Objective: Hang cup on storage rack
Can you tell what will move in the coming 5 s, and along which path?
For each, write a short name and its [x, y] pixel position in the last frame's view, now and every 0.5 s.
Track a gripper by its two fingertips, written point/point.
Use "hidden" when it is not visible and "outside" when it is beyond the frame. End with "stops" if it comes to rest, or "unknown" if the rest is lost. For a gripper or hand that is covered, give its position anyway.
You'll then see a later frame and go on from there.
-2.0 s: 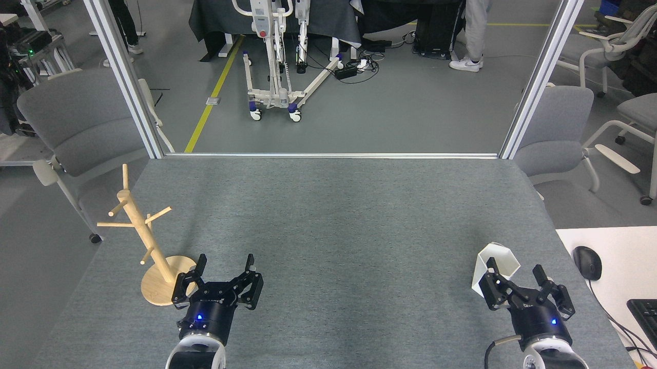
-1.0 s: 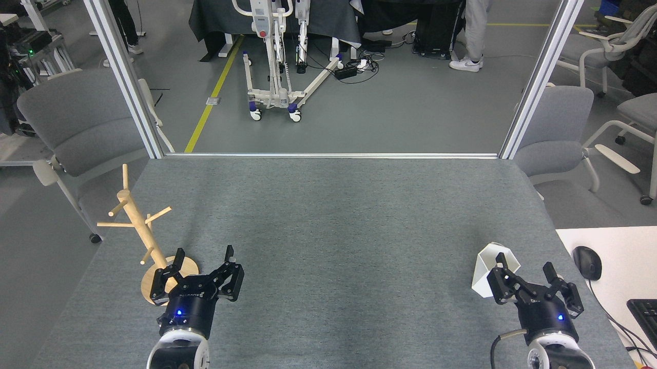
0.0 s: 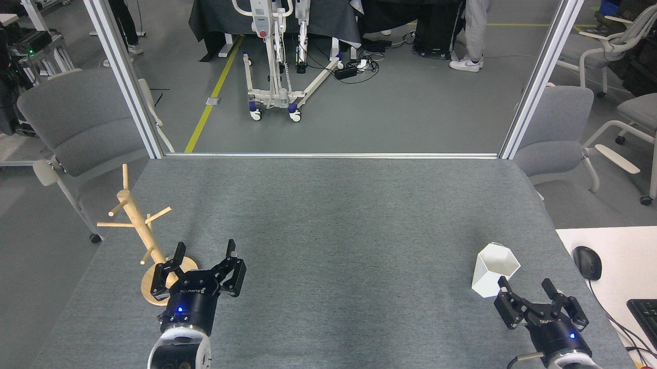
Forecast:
robot's left gripper: [187, 242]/[232, 240] [190, 251]/[235, 249] [190, 253]/[235, 251] [191, 254]/[236, 252] [191, 258]/[236, 256] [193, 261]/[237, 259] [194, 263]/[238, 261] stops
robot's right gripper: [544, 282]/[503, 281] [550, 276]/[509, 276] [540, 276]/[500, 278] [530, 278]/[490, 283] [523, 277]/[484, 281] [522, 270]/[484, 274] [520, 267]/[482, 271] [515, 264]/[477, 268] [511, 261]/[474, 264] [510, 261]/[473, 262] [511, 259]/[474, 258]

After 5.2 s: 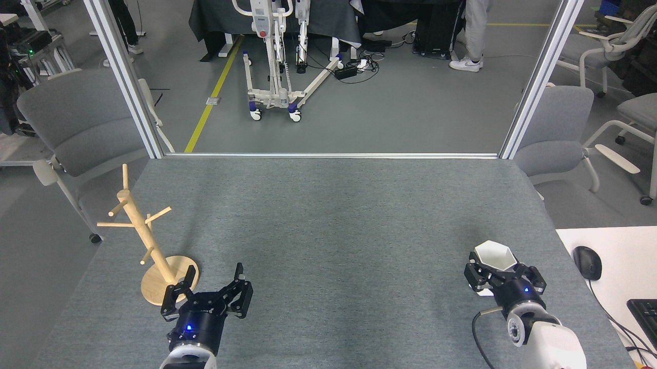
white hexagonal cup: [493, 266] [492, 265] [501, 247] [517, 204] [471, 171] [426, 173] [400, 186] [390, 193] [389, 196] [387, 200] [382, 204]
robot's left gripper: [197, 265]/[240, 264] [196, 255]/[240, 253] [195, 243]/[239, 242] [231, 261]/[274, 268] [309, 253]/[349, 275] [347, 229]/[386, 256] [351, 200]/[389, 227] [360, 199]/[397, 228] [370, 211]/[404, 243] [370, 205]/[402, 237] [370, 208]/[402, 235]
robot's right gripper: [504, 256]/[477, 255] [491, 253]/[485, 253] [501, 233]/[498, 233] [529, 183]/[529, 183] [470, 153]/[470, 153] [437, 153]/[437, 153] [399, 173]/[399, 173] [393, 179]/[393, 179] [392, 181]/[392, 181] [393, 188]/[393, 188] [385, 193]/[385, 193]

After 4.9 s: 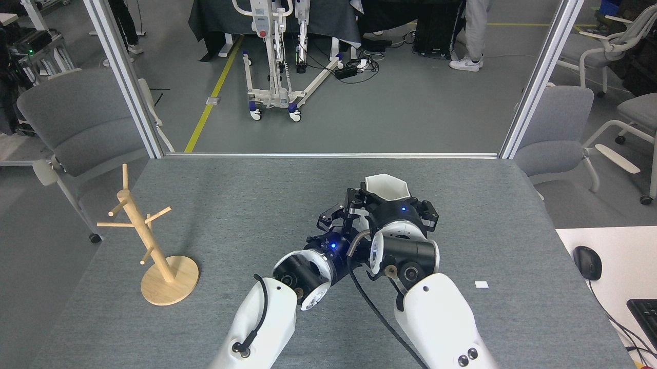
white hexagonal cup: [383, 203] [377, 209] [373, 212] [370, 221] [370, 227] [326, 235] [250, 245] [149, 269] [87, 282] [57, 266] [59, 248]
robot's left gripper: [370, 209]/[401, 237] [383, 214]/[391, 221] [382, 225]/[382, 225] [383, 229]/[383, 229] [381, 234]/[381, 234] [366, 234]/[366, 234] [270, 245]/[270, 245] [172, 267]/[172, 267] [108, 281]/[108, 281] [82, 258]/[82, 258] [84, 246]/[84, 246]
robot's right gripper: [386, 191]/[386, 191] [377, 197]/[377, 197] [390, 206]/[355, 199] [399, 196]/[352, 187] [440, 150]/[391, 136] [554, 169]/[507, 157] [547, 237]/[501, 231] [542, 246]/[496, 241] stops

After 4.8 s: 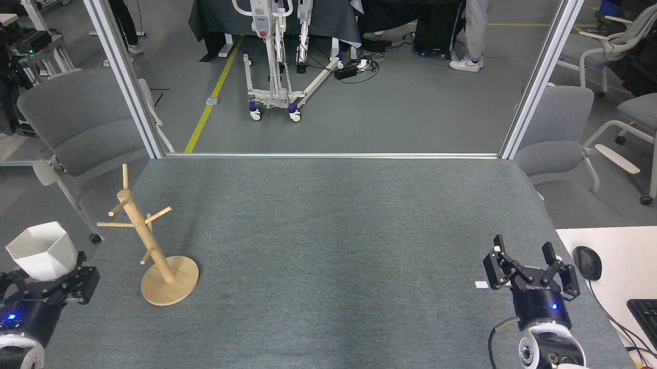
white hexagonal cup: [43, 252] [82, 242] [85, 243] [78, 243] [82, 250] [89, 253] [83, 257] [75, 250] [71, 242] [73, 240] [89, 240]
robot's left gripper: [67, 247]/[67, 247] [102, 240]/[102, 240] [103, 241]/[103, 241] [95, 242]/[95, 242] [98, 248]/[98, 248] [109, 252]/[109, 252] [100, 259]/[100, 259] [91, 249]/[91, 249] [91, 244]/[91, 244] [91, 240]/[91, 240] [106, 241]/[106, 241]

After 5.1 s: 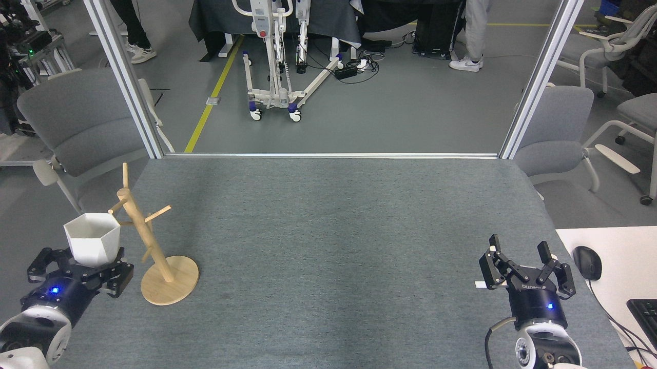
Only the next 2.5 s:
white hexagonal cup: [93, 240] [107, 244] [108, 248] [121, 246] stops
robot's left gripper: [111, 242]/[111, 242] [118, 246]/[126, 248] [97, 253]/[141, 263] [100, 250]/[144, 259] [116, 271]/[158, 277] [170, 281]/[209, 285]
robot's right gripper: [541, 244]/[496, 239] [543, 242]/[498, 237] [542, 243]/[497, 237] [542, 243]/[497, 237] [540, 244]/[495, 238] [519, 256]/[476, 251]

